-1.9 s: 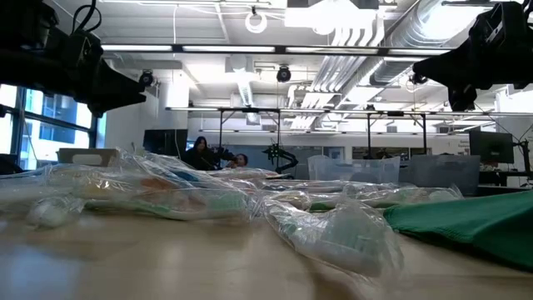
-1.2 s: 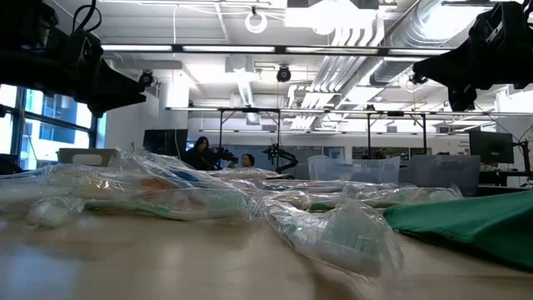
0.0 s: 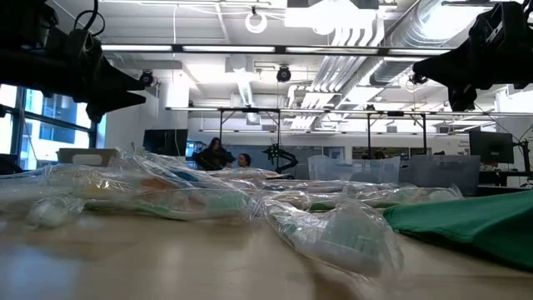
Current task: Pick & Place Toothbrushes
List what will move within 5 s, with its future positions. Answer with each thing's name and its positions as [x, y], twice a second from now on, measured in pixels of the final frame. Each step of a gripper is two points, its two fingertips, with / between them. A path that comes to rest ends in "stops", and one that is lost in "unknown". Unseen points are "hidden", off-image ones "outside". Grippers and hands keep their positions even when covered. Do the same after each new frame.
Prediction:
robot's right gripper: [413, 69]/[413, 69] [413, 69]/[413, 69] [413, 68]/[413, 68] [414, 60]/[413, 60] [413, 58]/[413, 59] [404, 61]/[404, 61] [380, 51]/[380, 51] [336, 69]/[336, 69] [310, 101]/[310, 101] [306, 134]/[306, 134] [304, 152]/[305, 151]

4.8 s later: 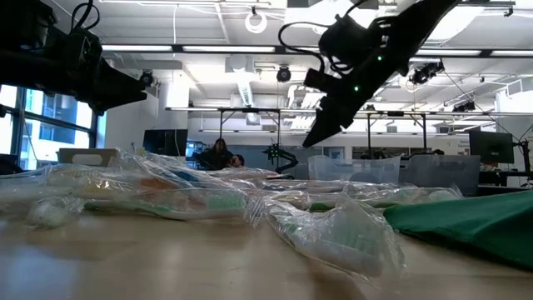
wrapped orange toothbrush: [305, 184] [305, 184] [305, 184] [304, 180] [301, 172] [299, 165] [298, 118] [295, 77] [294, 64] [297, 64] [326, 63]
robot's right gripper: [304, 146]/[304, 146] [304, 153]/[304, 151] [308, 163]/[308, 161] [314, 195]/[313, 190] [308, 189]/[308, 187] [304, 175]/[304, 175] [297, 120]/[297, 120] [298, 88]/[299, 88] [291, 62]/[292, 62] [295, 69]/[296, 69] [325, 69]/[327, 69]

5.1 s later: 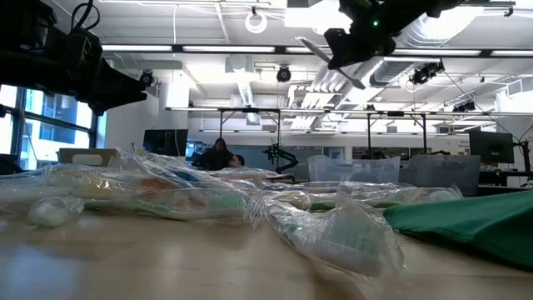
wrapped orange toothbrush: [331, 63] [346, 84] [376, 107] [412, 122] [422, 133] [430, 143] [430, 145] [430, 147] hidden hidden hidden
robot's right gripper: [330, 68]/[331, 67] [344, 88]/[345, 88] [373, 109]/[374, 109] [410, 123]/[411, 122] [420, 137]/[421, 136] [421, 143]/[423, 143] [420, 145]/[422, 144] [417, 146]/[423, 145] [412, 147]/[420, 145] [390, 114]/[393, 114] [353, 69]/[354, 72]

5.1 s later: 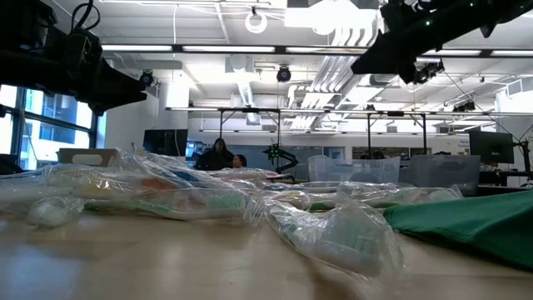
robot's right gripper: [350, 69]/[352, 71] [337, 87]/[337, 89] [338, 97]/[338, 99] [338, 99]/[338, 100] [338, 99]/[338, 100] [338, 100]/[338, 100] [341, 97]/[340, 98] [360, 126]/[358, 125] [353, 168]/[349, 164] [359, 194]/[356, 189] [360, 193]/[359, 192]

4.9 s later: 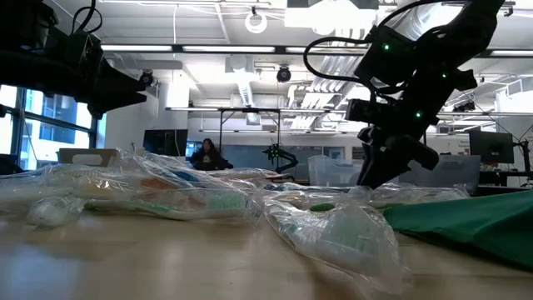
wrapped blue toothbrush: [341, 191] [339, 170] [339, 139] [343, 112] [346, 85] [349, 81] [337, 89] [341, 120] [347, 135] [353, 149] [359, 162]
robot's right gripper: [360, 193]/[359, 192] [354, 171]/[354, 171] [350, 115]/[350, 115] [354, 74]/[354, 74] [356, 74]/[356, 74] [354, 72]/[354, 72] [339, 82]/[339, 82] [342, 115]/[343, 115] [351, 140]/[351, 140] [355, 150]/[355, 150] [360, 157]/[360, 157]

